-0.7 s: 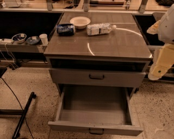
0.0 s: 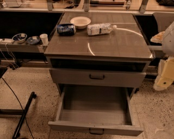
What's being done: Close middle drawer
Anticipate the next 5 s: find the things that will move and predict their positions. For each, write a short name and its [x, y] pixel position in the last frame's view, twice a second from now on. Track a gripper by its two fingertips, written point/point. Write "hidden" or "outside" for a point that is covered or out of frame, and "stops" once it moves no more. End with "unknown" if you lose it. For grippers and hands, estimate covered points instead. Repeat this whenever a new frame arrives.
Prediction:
robot gripper: [151, 40]/[156, 88] [142, 53]/[149, 99] [133, 65]/[142, 110] [125, 81]/[135, 125] [121, 92]/[131, 133] [118, 100]/[128, 137] [118, 114]/[125, 138] [118, 125]/[121, 137] [117, 133]/[117, 137] outside outside

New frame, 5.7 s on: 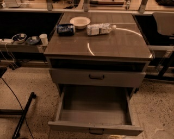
grey drawer with black handle: [96, 111] [96, 111] [96, 111] [96, 108] [96, 104] [96, 101] [96, 96] [96, 92] [96, 88] [96, 85] [96, 83]
robot gripper: [109, 137]/[110, 138] [108, 136]/[109, 138] [108, 132]/[108, 135] [107, 129]/[107, 131] [106, 125]/[106, 127] [106, 120]/[105, 122] [105, 115]/[105, 117] [104, 110]/[104, 112] [103, 105]/[103, 107] [103, 102]/[102, 104] [103, 99]/[102, 101]

